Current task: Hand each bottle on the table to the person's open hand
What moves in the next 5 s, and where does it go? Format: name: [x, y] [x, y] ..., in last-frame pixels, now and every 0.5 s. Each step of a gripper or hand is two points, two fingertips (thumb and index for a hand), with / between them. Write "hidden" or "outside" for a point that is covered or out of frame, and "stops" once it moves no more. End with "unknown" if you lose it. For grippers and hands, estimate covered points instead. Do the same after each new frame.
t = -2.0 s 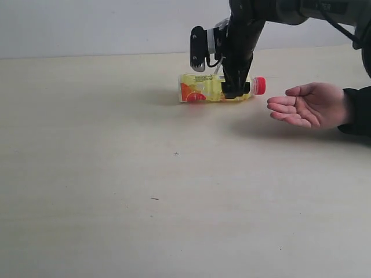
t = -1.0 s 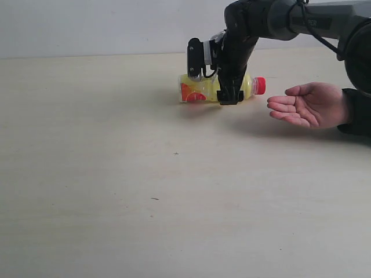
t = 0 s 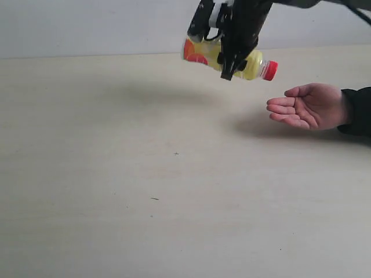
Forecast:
yellow bottle with red cap: [228, 60] [278, 17] [287, 40] [296, 63] [302, 78] [301, 78] [301, 77] [302, 77] [306, 83] hidden hidden
person's hand: [285, 94]/[267, 103] [286, 91]/[267, 98] [288, 88]/[268, 95] [290, 85]/[268, 91] [293, 81]/[270, 86] [294, 81]/[270, 85] [294, 81]/[269, 87] [294, 83]/[269, 88] [299, 87]/[275, 95] outside outside
robot's right gripper: [228, 74]/[236, 51] [258, 27]/[286, 9] [277, 8]/outside [290, 71]/[321, 60] [287, 86]/[316, 76] [287, 85]/[318, 75] [278, 87]/[326, 70] [275, 52]/[329, 36] [308, 28]/[367, 5] [368, 10]/[368, 10] outside

